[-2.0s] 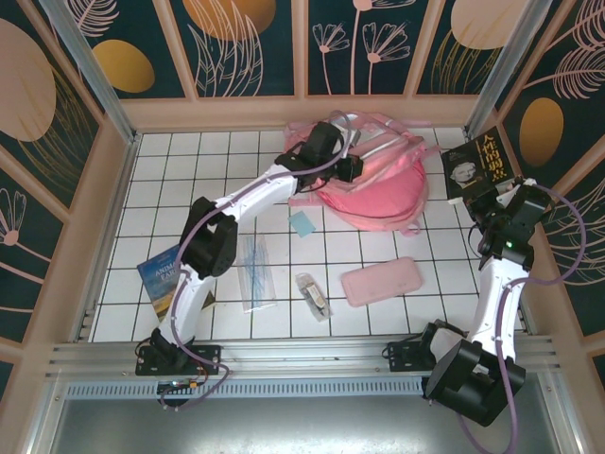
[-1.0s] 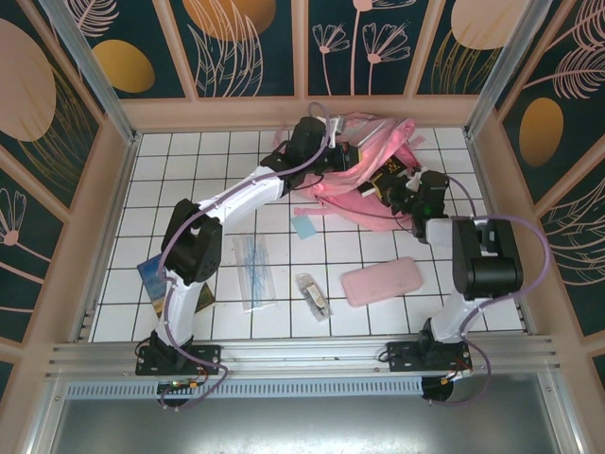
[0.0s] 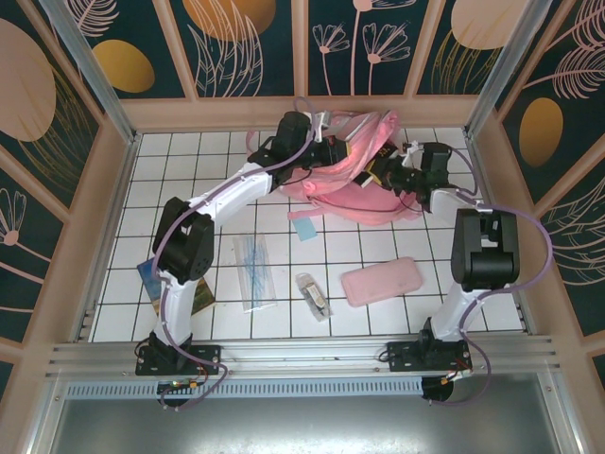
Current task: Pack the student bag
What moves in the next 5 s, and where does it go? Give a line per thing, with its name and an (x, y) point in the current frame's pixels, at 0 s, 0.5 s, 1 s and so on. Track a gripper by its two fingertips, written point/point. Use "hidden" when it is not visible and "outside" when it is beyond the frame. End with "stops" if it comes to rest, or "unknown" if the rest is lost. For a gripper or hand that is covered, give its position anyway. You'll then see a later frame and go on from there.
black book with yellow lettering: (360, 162) (355, 164) (349, 166) (344, 167) hidden hidden hidden hidden hidden hidden hidden
Animal Farm book: (176, 285) (176, 285) (176, 285) (176, 285) (176, 285) (176, 285) (176, 284) (178, 283) (214, 258) (214, 258) (220, 253)
clear pouch with blue rulers: (254, 272) (254, 272) (254, 272) (254, 272) (254, 272) (254, 272) (254, 272) (254, 272) (259, 271) (259, 271) (267, 267)
robot's left gripper: (347, 149)/(348, 149) (347, 147)/(348, 147) (347, 148)/(348, 148) (347, 146)/(348, 146) (288, 152)/(317, 148) (196, 222)/(227, 208) (159, 278)/(184, 253) (160, 293)/(182, 266) (192, 263)/(209, 236) (180, 274)/(207, 255) (189, 265)/(203, 256)
robot's right gripper: (367, 168)/(368, 170) (362, 176)/(363, 179) (350, 170)/(355, 178) (389, 163)/(404, 180) (377, 147)/(406, 159) (338, 174)/(368, 180) (332, 184)/(360, 189) (328, 184)/(357, 190) stops

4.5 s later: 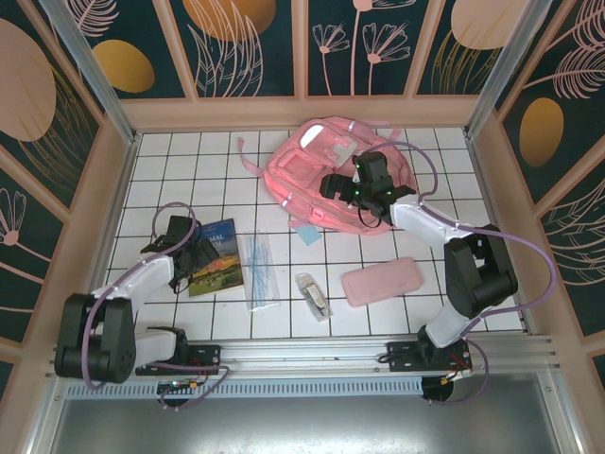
Animal Farm book: (214, 258) (220, 253) (226, 249) (225, 248) (225, 248) (225, 247) (226, 245) (234, 213) (236, 173) (228, 169) (220, 166)
clear pouch with blue rulers: (259, 271) (267, 267) (275, 262) (276, 259) (277, 256) (277, 256) (277, 256) (284, 252) stops
robot's left gripper: (180, 273)/(207, 255) (189, 265)/(203, 256) (200, 262)/(210, 253) (201, 262)/(211, 253) (201, 262)/(211, 253) (201, 262)/(211, 252) (200, 261)/(212, 249) (180, 205)/(203, 183) (192, 165)/(210, 149) (216, 170)/(222, 163) (217, 163)/(218, 162)
robot's right gripper: (326, 186)/(355, 192) (326, 186)/(354, 192) (262, 208)/(279, 208) (244, 229)/(253, 230) (231, 231)/(242, 230) (229, 230)/(240, 230) (235, 235)/(235, 235) (243, 205)/(243, 205) (252, 159)/(252, 159) (252, 164)/(252, 164) (255, 160)/(263, 165)

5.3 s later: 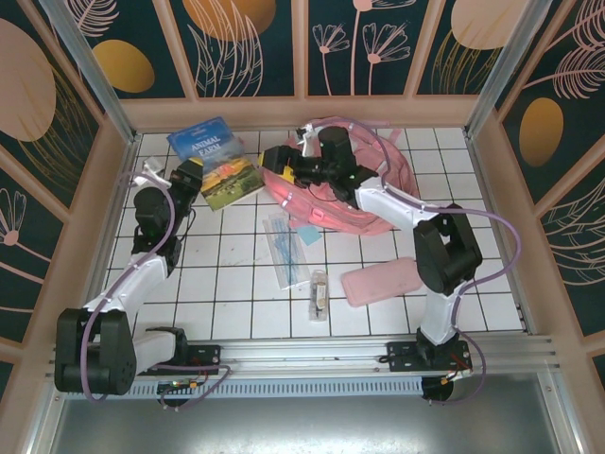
pink backpack: (341, 175) (341, 175) (341, 175) (341, 175) (341, 175) (341, 175) (339, 173) (327, 173) stops
Animal Farm book: (216, 164) (216, 160) (217, 157) (272, 140) (382, 145) (448, 152) (448, 155) (445, 156) (411, 165) (371, 173) (345, 170)
robot's left gripper: (197, 161)/(198, 159) (190, 156)/(190, 154) (200, 161)/(199, 159) (248, 171)/(256, 156) (326, 172)/(347, 168) (357, 190)/(378, 199) (356, 199)/(370, 209) (344, 202)/(345, 202) (329, 171)/(330, 171) (333, 169)/(334, 169) (332, 174)/(333, 174)
robot's right gripper: (259, 162)/(276, 172) (235, 185)/(244, 197) (234, 179)/(236, 182) (276, 166)/(277, 167) (383, 158)/(384, 159) (448, 174)/(449, 176) (438, 180)/(440, 181) (438, 179)/(439, 181) (424, 184)/(425, 186) (377, 196)/(378, 197) (343, 176)/(344, 177)

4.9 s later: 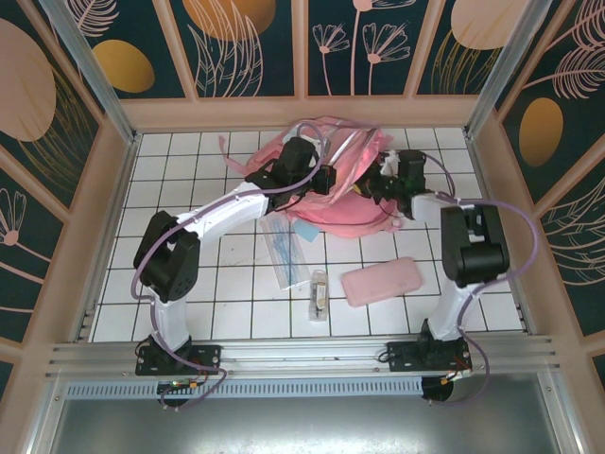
robot's left gripper: (332, 174)/(333, 174) (332, 173)/(333, 173) (333, 161)/(333, 162) (315, 170)/(339, 169) (259, 211)/(277, 198) (271, 214)/(281, 206) (282, 202)/(283, 201) (283, 189)/(284, 189) stops
robot's right gripper: (347, 178)/(348, 180) (333, 168)/(339, 177) (364, 169)/(378, 183) (385, 175)/(412, 189) (356, 178)/(383, 187) (352, 175)/(378, 184) (307, 210)/(321, 211) (291, 225)/(306, 226) (288, 210)/(309, 209) (296, 208)/(309, 208) (283, 210)/(295, 208)

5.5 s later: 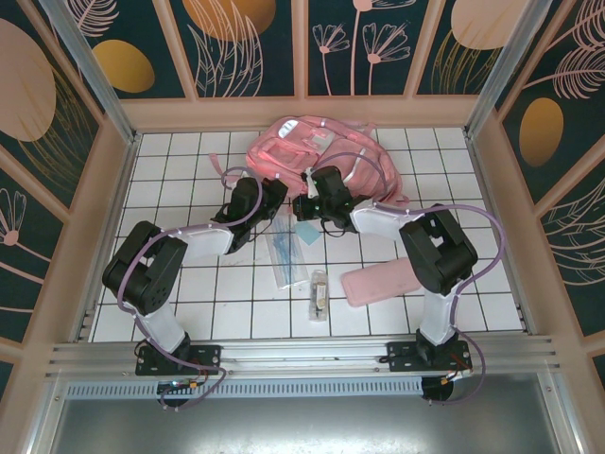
pink backpack: (324, 166) (324, 165) (320, 162) (310, 162) (303, 164) (304, 166) (304, 166) (305, 167) (306, 169) (305, 172) (316, 172)
robot's left gripper: (285, 186)/(285, 186) (285, 188)/(285, 188) (274, 181)/(275, 180) (263, 191)/(274, 177) (273, 204)/(278, 194) (279, 196)/(279, 195) (280, 205)/(283, 191) (289, 199)/(292, 183) (299, 199)/(299, 199) (290, 206)/(290, 206) (288, 203)/(289, 202)
robot's right gripper: (296, 205)/(297, 205) (313, 216)/(314, 216) (344, 219)/(345, 219) (288, 220)/(289, 220) (275, 213)/(276, 213) (288, 227)/(289, 227) (294, 225)/(295, 225) (291, 222)/(292, 222) (297, 228)/(298, 228) (341, 229)/(342, 229) (359, 215)/(360, 214)

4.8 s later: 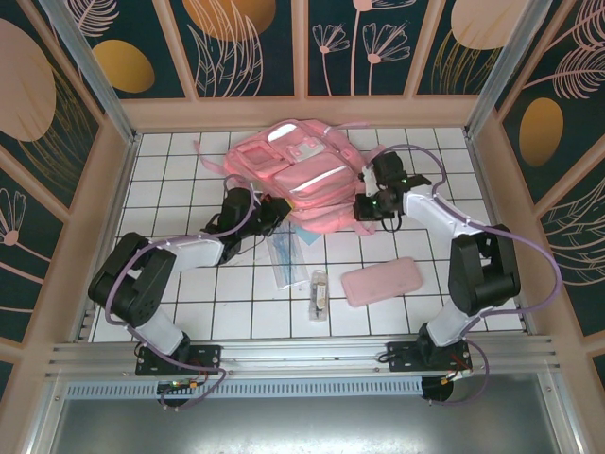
pink backpack: (301, 174) (340, 169) (351, 171) (363, 173) (368, 174) (354, 170) (344, 164) (342, 164) (342, 168) stops
robot's left gripper: (289, 206)/(290, 206) (304, 184)/(304, 184) (299, 179)/(314, 164) (296, 209)/(309, 189) (317, 200)/(318, 198) (306, 188)/(307, 186) (296, 178)/(298, 177) (295, 178)/(297, 177) (274, 189)/(292, 175) (281, 171)/(305, 162) (298, 208)/(321, 200)
robot's right gripper: (359, 214)/(361, 214) (356, 216)/(357, 216) (328, 225)/(329, 225) (310, 216)/(310, 216) (332, 235)/(333, 235) (391, 218)/(392, 219) (406, 207)/(407, 207) (404, 198)/(418, 195) (395, 175)/(430, 178) (392, 167)/(411, 174) (380, 186)/(396, 193)

